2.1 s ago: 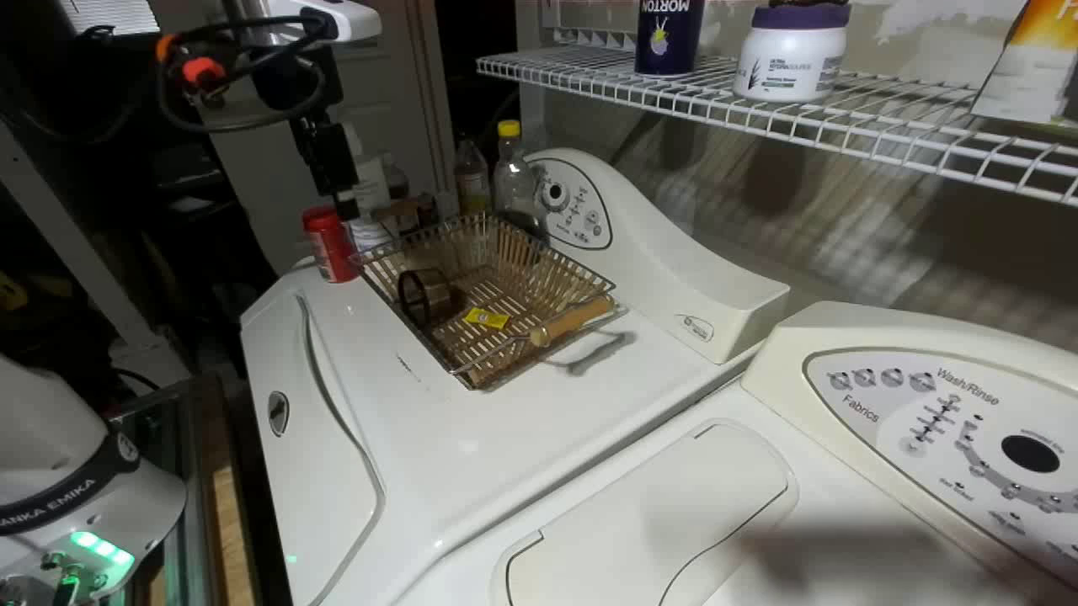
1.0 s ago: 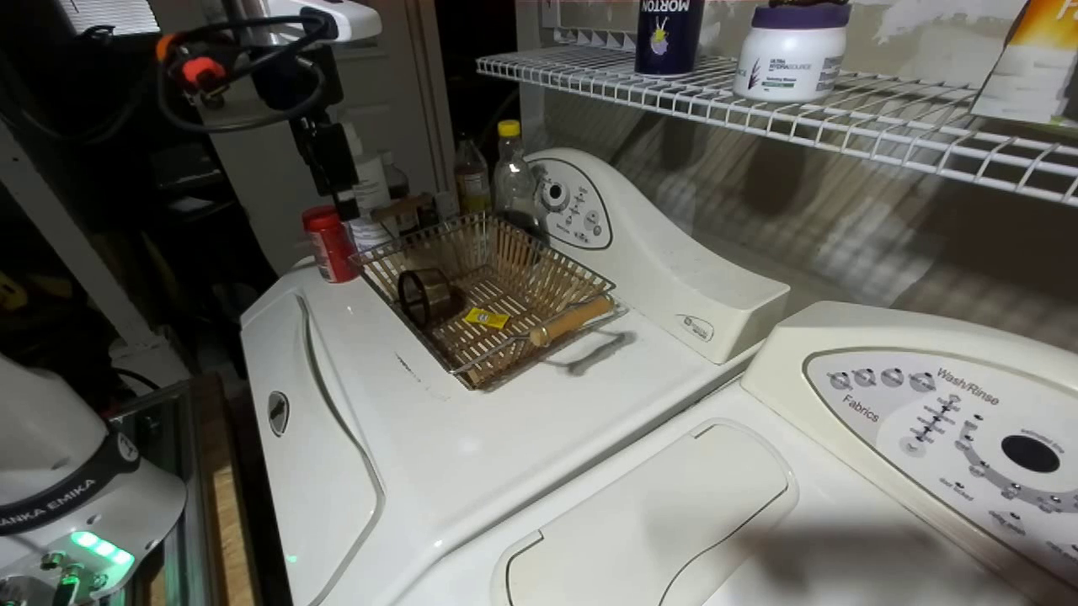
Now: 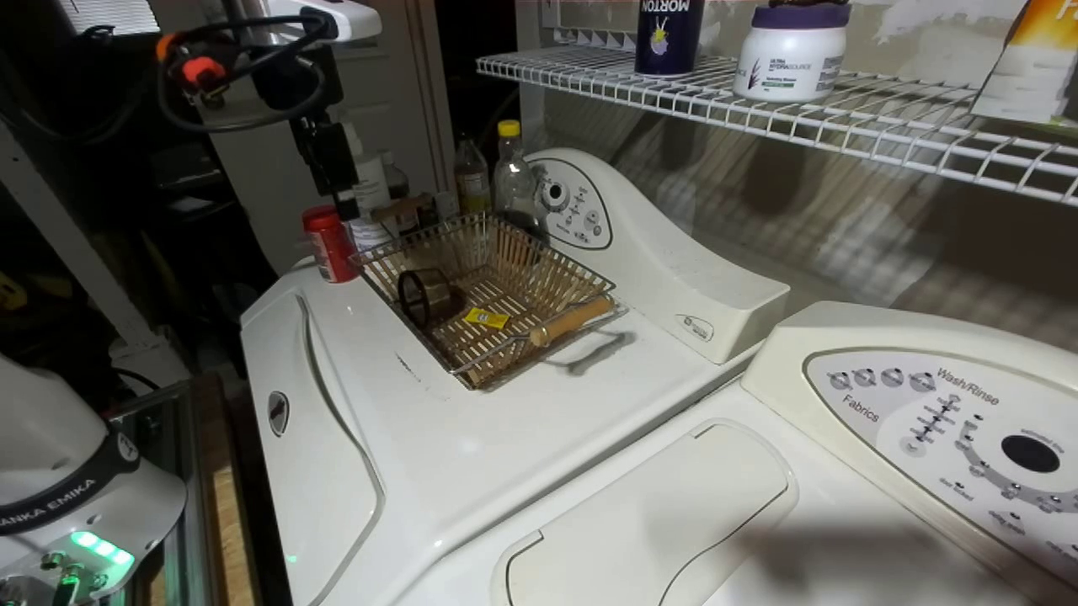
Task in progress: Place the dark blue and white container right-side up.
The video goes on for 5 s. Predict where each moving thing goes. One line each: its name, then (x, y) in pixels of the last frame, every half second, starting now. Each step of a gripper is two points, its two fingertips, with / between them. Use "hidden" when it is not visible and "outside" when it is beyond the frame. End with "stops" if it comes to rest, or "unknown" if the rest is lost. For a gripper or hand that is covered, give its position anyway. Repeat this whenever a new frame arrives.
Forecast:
black robot gripper: (328, 200)/(350, 217) (344, 145)/(384, 154) (370, 87)/(419, 82) (377, 74)/(426, 67) (384, 66)/(433, 57) outside outside outside outside outside outside

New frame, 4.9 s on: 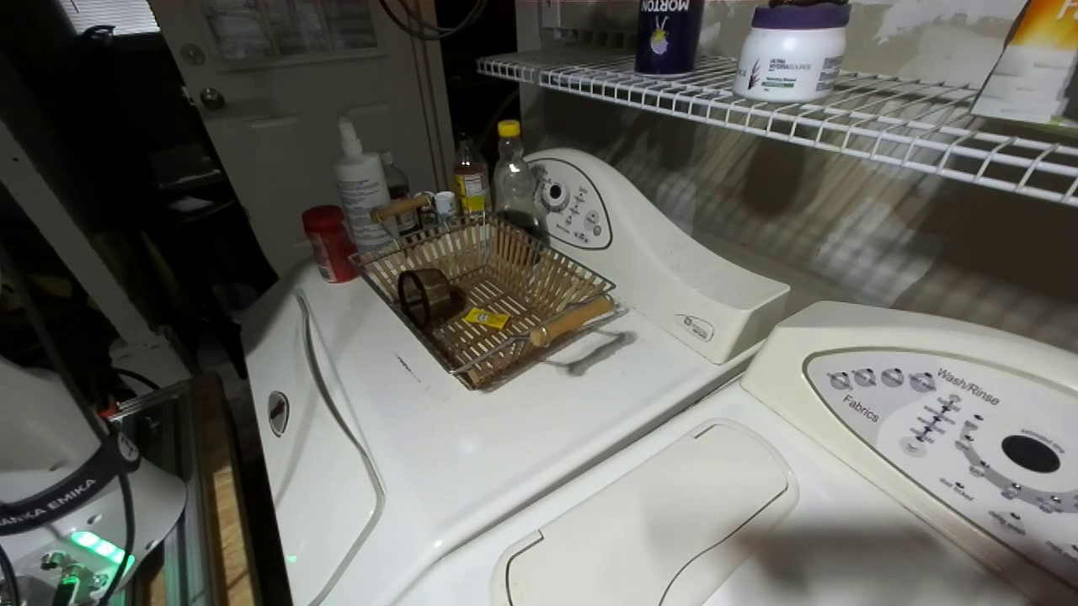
dark blue and white Morton salt container: (670, 24) (671, 24) (671, 23) (665, 19) (653, 22) (643, 24) (635, 26) (627, 28) (617, 35) stops
black robot gripper: outside outside outside outside outside (600, 23)/(627, 1) (582, 33)/(614, 5) (564, 43)/(601, 8) (564, 66)/(588, 20) (560, 60)/(582, 16) (554, 22)/(578, 0)

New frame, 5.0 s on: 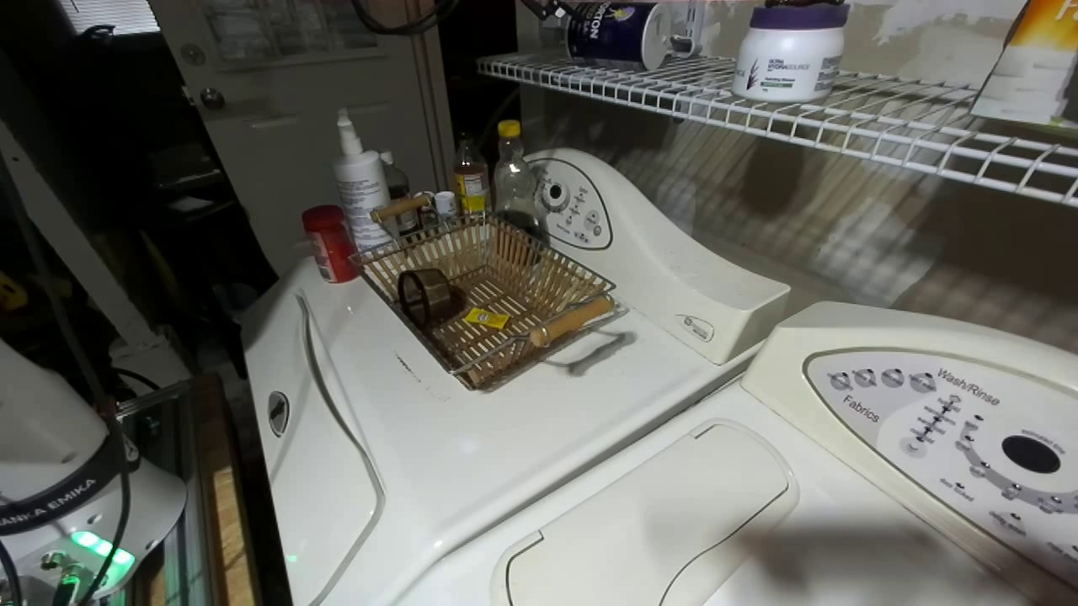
black robot gripper: (554, 22)/(578, 0) outside outside outside outside outside outside outside (588, 5)/(617, 2) (594, 11)/(618, 9) (600, 17)/(621, 18)

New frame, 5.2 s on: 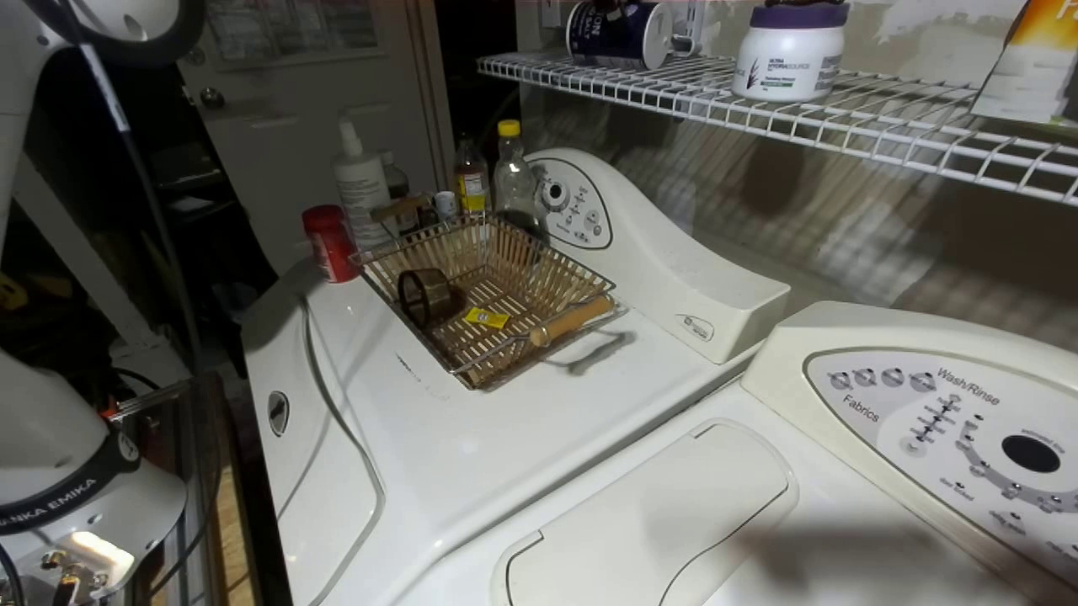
dark blue and white Morton salt container: (618, 32) (615, 33) (619, 26) (625, 16) (625, 8) (617, 2) (597, 0) (581, 1) (572, 2) stops

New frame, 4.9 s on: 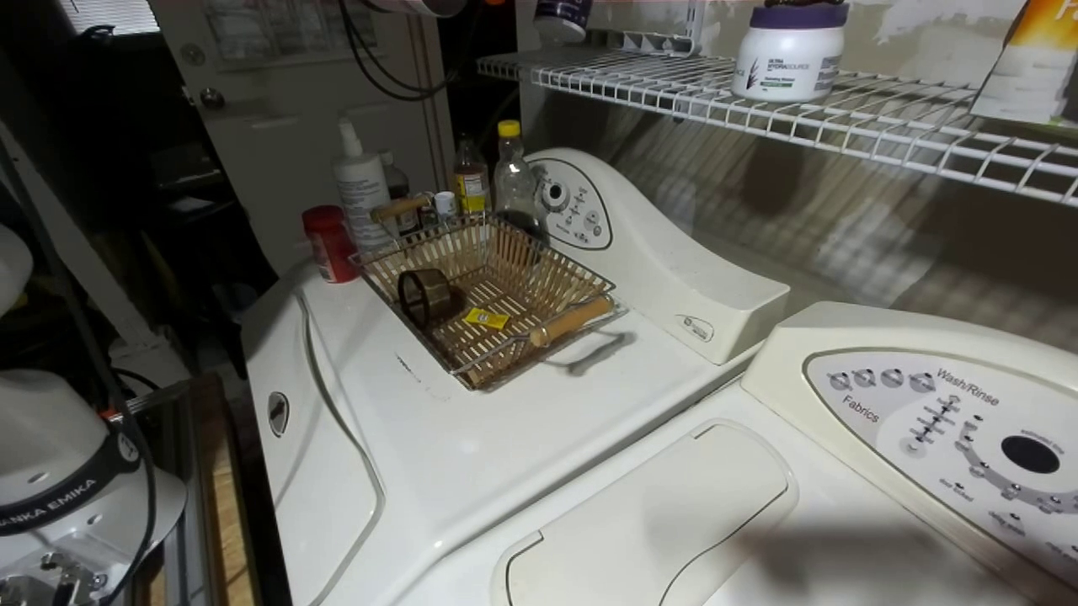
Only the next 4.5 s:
dark blue and white Morton salt container: (564, 5) (591, 7) (618, 8) (628, 16) (632, 19) (642, 24) stops

